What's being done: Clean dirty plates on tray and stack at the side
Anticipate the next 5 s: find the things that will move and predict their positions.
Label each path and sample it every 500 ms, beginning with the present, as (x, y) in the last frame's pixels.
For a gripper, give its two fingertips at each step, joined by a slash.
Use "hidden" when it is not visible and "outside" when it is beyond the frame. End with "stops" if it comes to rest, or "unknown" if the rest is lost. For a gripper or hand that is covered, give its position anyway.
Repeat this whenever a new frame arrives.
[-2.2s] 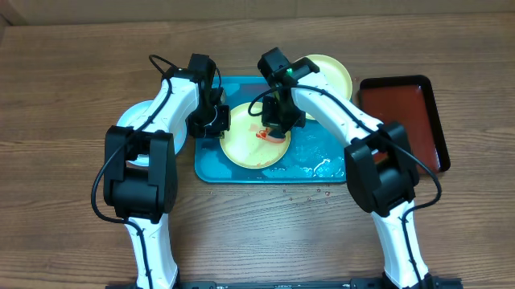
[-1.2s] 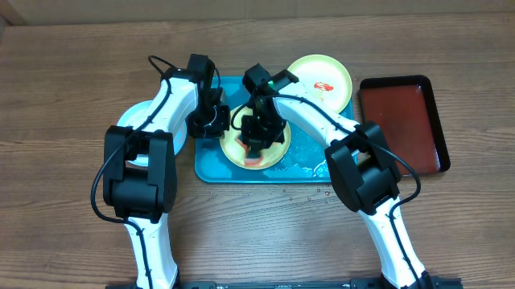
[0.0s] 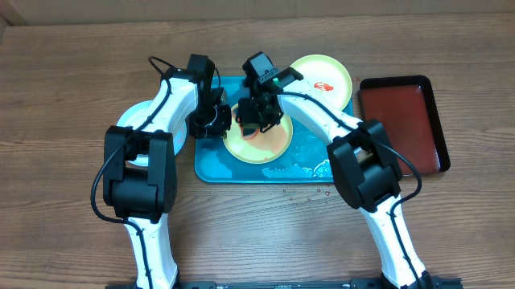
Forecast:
yellow plate: (258, 131) (258, 132) (258, 127) (256, 132) (260, 136) (258, 132) (256, 135) (261, 133) (260, 135) (245, 123) (238, 119)
red and green sponge: (249, 128) (261, 141) (276, 120) (261, 130) (272, 146) (273, 131) (256, 153) (281, 140) (278, 111) (327, 87) (351, 83)
robot's left gripper: (225, 137)/(225, 137) (227, 137)/(227, 137) (226, 136)/(227, 136) (221, 136)/(221, 136) (226, 136)/(226, 136) (224, 136)/(224, 136) (223, 136)/(223, 136) (228, 136)/(228, 136) (226, 137)/(226, 137) (209, 119)/(210, 119) (208, 111)/(208, 111)
robot's right gripper: (245, 130)/(245, 130) (274, 152)/(274, 152) (278, 113)/(278, 113) (254, 142)/(254, 142) (284, 146)/(285, 146) (263, 119)/(263, 119) (255, 158)/(255, 158) (296, 139)/(296, 139) (288, 101)/(288, 101) (337, 79)/(337, 79) (359, 75)/(359, 75)

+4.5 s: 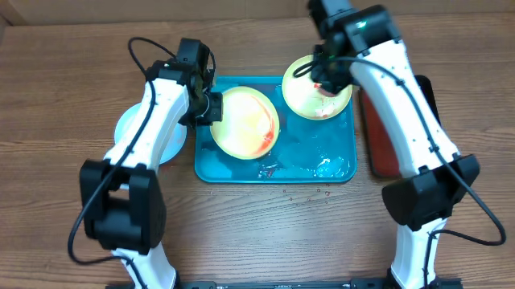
yellow plate: (245, 123) (238, 119) (229, 99) (230, 90) (231, 106) (181, 117) (145, 124) (153, 126) (160, 117) (166, 108) (163, 120)
red and green sponge: (327, 87) (351, 83) (364, 82) stops
light blue plate: (150, 133) (150, 133) (150, 133) (150, 133) (150, 133) (150, 133) (150, 133) (153, 131) (158, 125) (163, 120) hidden
robot's left gripper: (209, 119)/(210, 119) (208, 111)/(208, 111) (214, 96)/(215, 96) (212, 88)/(212, 88) (212, 105)/(212, 105) (130, 120)/(131, 120) (117, 139)/(118, 139) (118, 152)/(119, 151) (122, 111)/(126, 110) (136, 110)/(136, 110) (137, 110)/(149, 106)
robot's right gripper: (337, 79)/(337, 79) (359, 75)/(359, 75) (369, 73)/(369, 73) stops

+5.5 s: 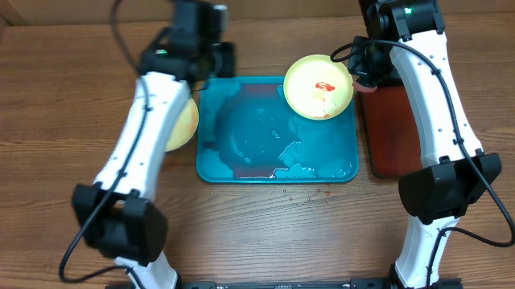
yellow plate: (318, 87) (322, 87) (317, 93) (306, 104) (267, 118) (273, 123) (282, 127) stops
red and green sponge: (365, 83) (366, 85) (365, 85) (363, 85) (318, 98) (293, 116) (295, 120) (293, 128) (291, 149) stops
robot's left gripper: (221, 58)/(237, 58) (277, 86)/(290, 86) (290, 95)/(293, 95) (268, 108)/(268, 108) (233, 127)/(233, 127) (242, 127)/(242, 127) (250, 130)/(250, 130) stops
robot's right gripper: (370, 75)/(370, 75) (370, 76)/(370, 76) (371, 77)/(371, 77) (365, 77)/(365, 77) (307, 99)/(307, 99) (292, 111)/(292, 111) (304, 117)/(304, 117) (289, 125)/(289, 125) (294, 147)/(294, 147) (302, 121)/(302, 121) (283, 148)/(283, 148)

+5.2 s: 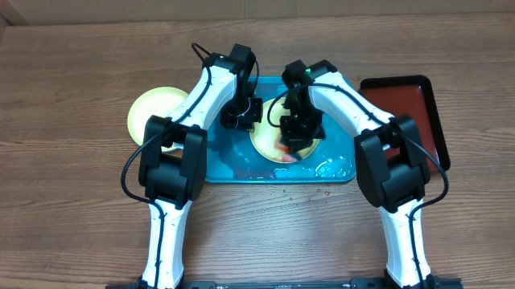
yellow plate: (285, 130) (286, 128) (286, 128) (286, 128) (282, 128) (282, 126) (286, 124) (278, 109) (262, 84) (257, 68) (257, 64)
red and green sponge: (291, 151) (304, 120) (272, 137) (305, 139) (280, 135) (282, 130) (302, 124) (340, 107) (391, 83) (411, 74) (411, 75)
robot's left gripper: (252, 131)/(253, 131) (253, 131)/(253, 131) (253, 131)/(253, 131) (253, 130)/(253, 130) (249, 129)/(249, 129) (248, 129)/(249, 129) (253, 129)/(253, 129) (236, 121)/(236, 121) (220, 86)/(220, 86) (239, 73)/(239, 73) (238, 64)/(238, 64)
robot's right gripper: (296, 152)/(296, 152) (304, 114)/(304, 114) (271, 138)/(271, 138) (310, 135)/(310, 135) (282, 113)/(282, 113) (289, 144)/(289, 144) (315, 115)/(315, 115) (330, 84)/(330, 84) (412, 64)/(412, 64) (420, 64)/(420, 64) (419, 65)/(420, 65)

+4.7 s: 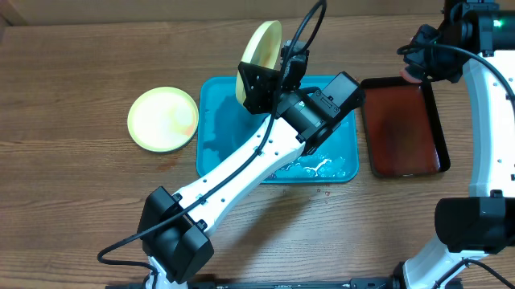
yellow plate: (258, 63) (257, 65) (264, 106) (157, 103) (154, 118) (161, 119) stops
red and green sponge: (411, 74) (411, 75) (411, 77) (411, 77) (410, 82) (409, 90) (402, 102) (394, 116) (391, 121) stops
robot's left gripper: (239, 65)/(239, 65) (240, 68)/(240, 68) (227, 93)/(227, 93) (122, 113)/(122, 113) (126, 131)/(133, 125) (127, 109)/(151, 97) (188, 82)/(222, 84) (195, 83)/(230, 87) stops
robot's right gripper: (420, 64)/(420, 64) (419, 65)/(420, 65) (419, 68)/(419, 68) (419, 69)/(419, 69) (419, 69)/(419, 69) (417, 73)/(417, 73) (397, 117)/(398, 117) (388, 123)/(410, 119) (401, 90)/(448, 86) (435, 136)/(502, 131) (429, 172)/(494, 167)

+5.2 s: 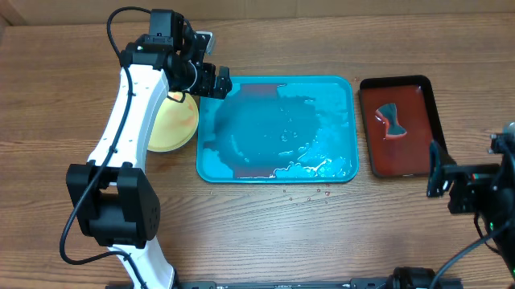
robot's left gripper: (195, 83)/(230, 87) (195, 83)/(229, 87) (195, 83)/(229, 87) (195, 83)/(229, 87) (195, 83)/(229, 87) (195, 83)/(229, 87) (195, 83)/(229, 87) (179, 56)/(220, 69) (164, 123)/(207, 139) (168, 158)/(208, 175) (163, 162)/(203, 179)
robot's right gripper: (432, 142)/(499, 137) (400, 139)/(457, 131) (374, 161)/(422, 149) (362, 169)/(406, 157) stops

